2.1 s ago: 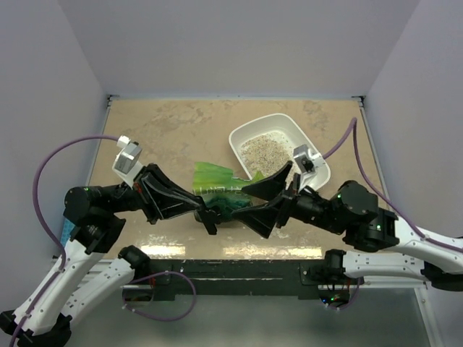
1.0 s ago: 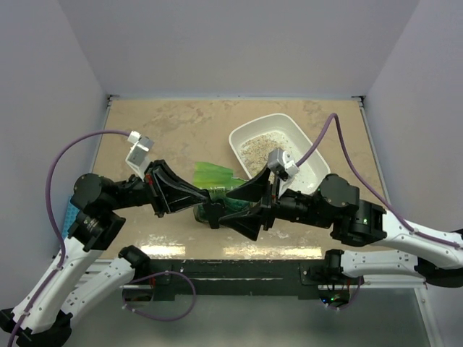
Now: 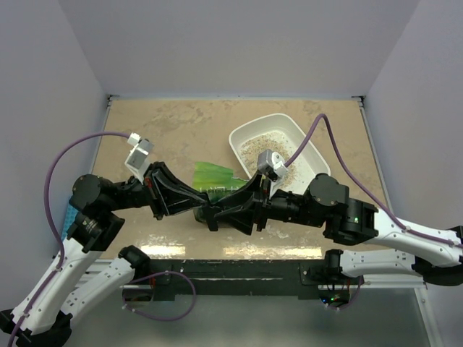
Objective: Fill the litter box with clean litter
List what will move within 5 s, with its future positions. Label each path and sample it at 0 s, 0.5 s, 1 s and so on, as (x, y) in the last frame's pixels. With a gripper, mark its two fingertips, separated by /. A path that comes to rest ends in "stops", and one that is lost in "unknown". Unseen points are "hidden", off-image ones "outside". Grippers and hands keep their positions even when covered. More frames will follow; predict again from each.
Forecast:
black bag clip: (211, 215) (210, 215) (223, 202) (233, 193) (240, 194) (252, 201) (250, 206) (249, 180) (237, 182) (229, 187) (228, 186)
robot's left gripper: (207, 198)/(207, 198) (207, 199)/(207, 199) (207, 192)/(203, 213) (202, 182)/(211, 201) (206, 181)/(215, 201) (208, 182)/(216, 203) (212, 187)/(214, 192) (211, 192)/(211, 192) stops
robot's right gripper: (215, 216)/(218, 202) (214, 217)/(216, 205) (218, 209)/(219, 208) (248, 184)/(249, 183) (247, 194)/(248, 193) (260, 202)/(260, 200) (259, 207)/(260, 206) (246, 188)/(246, 187) (242, 186)/(242, 185) (236, 187)/(236, 186) (235, 183)/(235, 182)

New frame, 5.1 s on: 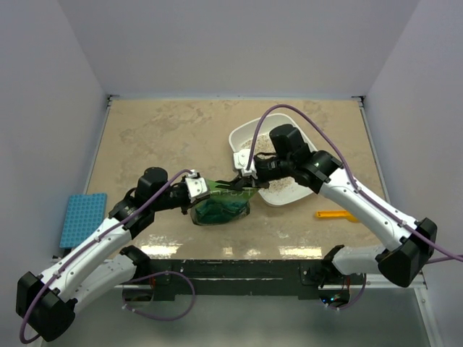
robot's left gripper: (209, 195)/(209, 195) (209, 193)/(209, 193) (209, 192)/(209, 192) (210, 192)/(210, 192) (210, 192)/(210, 192) (209, 192)/(209, 192) (209, 192)/(209, 192) (209, 192)/(209, 192) (207, 185)/(210, 190) (187, 139)/(209, 160) (166, 144)/(193, 154)
robot's right gripper: (235, 184)/(234, 182) (236, 184)/(236, 183) (238, 184)/(238, 182) (240, 183)/(240, 182) (243, 186)/(243, 184) (241, 186)/(241, 185) (244, 201)/(243, 175) (247, 192)/(251, 163) (247, 156)/(270, 134) (265, 141)/(295, 129) (275, 141)/(304, 134)

